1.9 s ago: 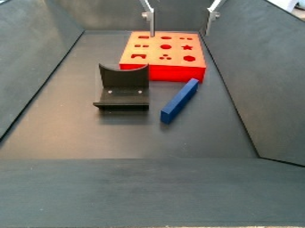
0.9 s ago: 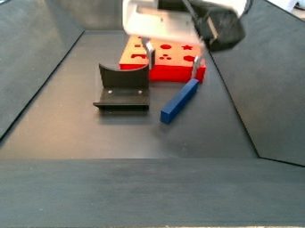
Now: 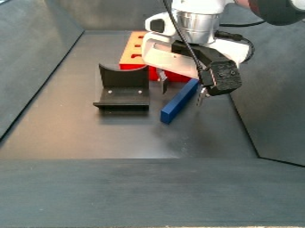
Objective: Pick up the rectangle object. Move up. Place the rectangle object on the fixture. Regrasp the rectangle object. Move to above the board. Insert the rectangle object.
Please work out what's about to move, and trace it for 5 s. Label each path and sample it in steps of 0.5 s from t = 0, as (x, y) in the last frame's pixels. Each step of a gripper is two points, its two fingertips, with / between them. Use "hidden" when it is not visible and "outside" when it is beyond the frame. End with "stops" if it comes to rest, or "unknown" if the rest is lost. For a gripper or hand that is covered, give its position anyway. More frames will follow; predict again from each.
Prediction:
blue rectangular bar: (180, 101) (180, 101) (182, 100) (182, 93) (183, 80) (185, 59) (184, 36) (173, 20) (156, 9) (140, 4) (124, 26)
gripper: (165, 93)/(197, 103) (174, 96)/(189, 101) (176, 96)/(190, 100) (176, 90)/(191, 95) (177, 75)/(193, 79) (179, 55)/(196, 60) (182, 30)/(201, 34) (165, 16)/(183, 18) (146, 8)/(164, 9) (131, 5)/(148, 6) (115, 22)/(134, 24)

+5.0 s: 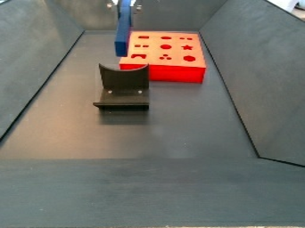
blue rectangular bar: (124, 26) (122, 27) (123, 31) (125, 51) (124, 64) (123, 72) stops
gripper: (115, 22)/(134, 24) (113, 21)/(132, 22) (113, 21)/(131, 21) (116, 48)/(132, 47) (115, 69)/(130, 69) (109, 71)/(137, 71) (101, 54)/(138, 54) (97, 26)/(137, 27) outside outside outside

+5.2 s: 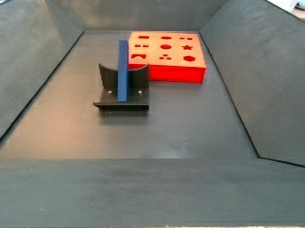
blue rectangular bar: (123, 71) (123, 71) (123, 71) (123, 71) (123, 71) (123, 71) (124, 71) (122, 58) (122, 33) (122, 9) (122, 0)
gripper: outside outside outside outside (103, 20)/(142, 16) (107, 46)/(141, 44) (115, 64)/(135, 63) (116, 49)/(131, 48) (115, 20)/(132, 19) outside outside

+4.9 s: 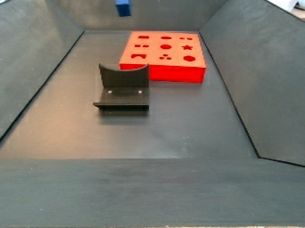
blue rectangular bar: (122, 0) hidden hidden hidden hidden (164, 2) (163, 4) (161, 7) (153, 8) (146, 10) (141, 5)
gripper: outside outside outside outside outside outside outside outside outside (153, 0)/(152, 2) outside

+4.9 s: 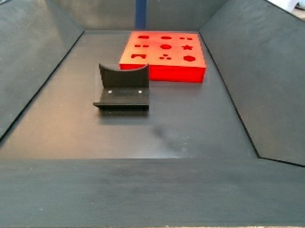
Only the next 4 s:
blue rectangular bar: (141, 5) (142, 7) (144, 10) (144, 10) (144, 11) (143, 11) (143, 12) (144, 17) (145, 28)
gripper: outside outside outside outside outside/(148, 0) outside/(147, 1) outside/(146, 1) (148, 1)/(147, 3) (148, 16)/(148, 20)

